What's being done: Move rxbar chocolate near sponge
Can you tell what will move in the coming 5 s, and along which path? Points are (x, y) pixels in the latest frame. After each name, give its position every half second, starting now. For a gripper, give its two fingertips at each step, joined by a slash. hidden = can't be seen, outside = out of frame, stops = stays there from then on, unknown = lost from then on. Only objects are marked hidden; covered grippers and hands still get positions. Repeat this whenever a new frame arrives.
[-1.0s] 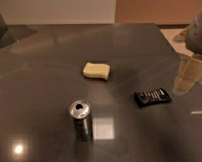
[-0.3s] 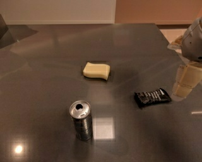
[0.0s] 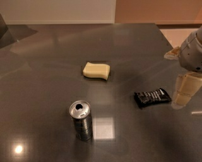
black rxbar chocolate: (152, 97) (152, 97) (152, 97) (152, 97) (153, 99) (153, 101) (149, 96) (143, 87) (134, 79) (126, 76) (122, 78)
robot gripper: (165, 57)/(176, 107) (158, 66)/(173, 113) (153, 74)/(168, 115) (147, 80)/(162, 115) (146, 86)/(157, 112) (146, 92)/(152, 107) (143, 89)/(146, 98) (137, 83)/(140, 87) (129, 76)/(130, 79) (121, 72)/(123, 75) (117, 69)/(119, 76)

